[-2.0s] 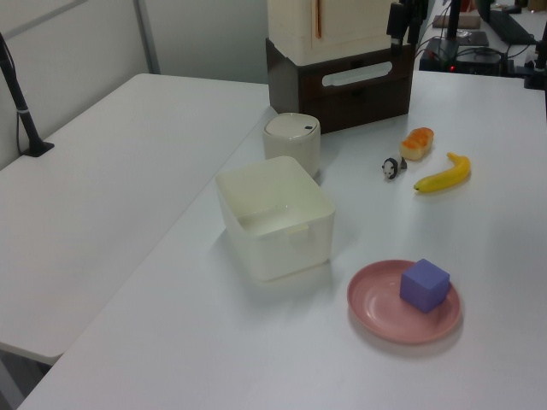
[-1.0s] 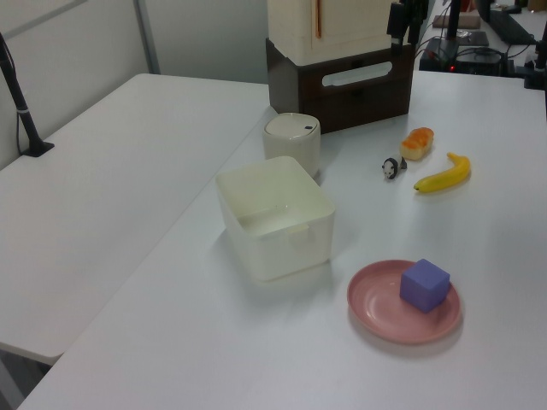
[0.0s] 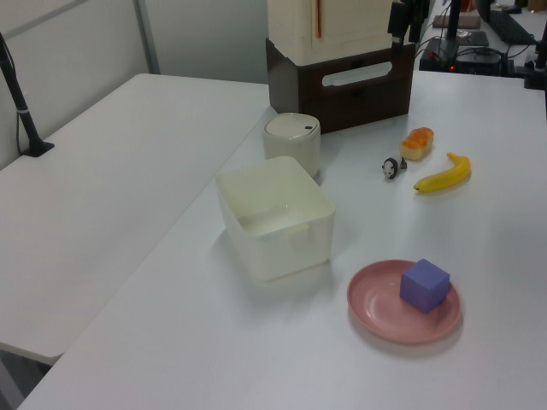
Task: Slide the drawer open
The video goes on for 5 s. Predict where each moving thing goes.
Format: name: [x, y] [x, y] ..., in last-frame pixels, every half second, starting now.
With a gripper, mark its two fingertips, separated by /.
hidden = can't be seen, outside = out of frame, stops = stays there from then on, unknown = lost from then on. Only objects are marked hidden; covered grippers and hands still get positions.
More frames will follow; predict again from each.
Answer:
gripper: [413, 41]/[397, 52] [412, 40]/[398, 52] [416, 35]/[416, 48] [414, 35]/[419, 53] [389, 54]/[395, 77] [383, 68]/[390, 90] [380, 64]/[386, 87] [375, 79]/[381, 102] [368, 81]/[374, 105] [360, 84]/[363, 108] [360, 86]/[363, 111]

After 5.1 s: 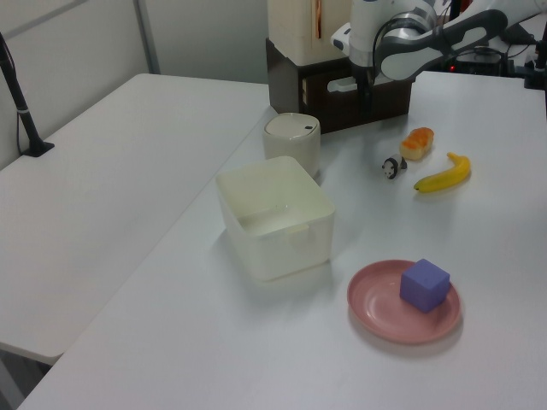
gripper: [360, 87]/[363, 112] [361, 93]/[366, 117] [366, 98]/[372, 122] [363, 96]/[368, 120] [370, 75]/[372, 98] [410, 45]/[404, 59] [420, 35]/[404, 47] [421, 33]/[403, 45] [421, 29]/[406, 41] [443, 10]/[429, 18] [424, 31]/[408, 40]

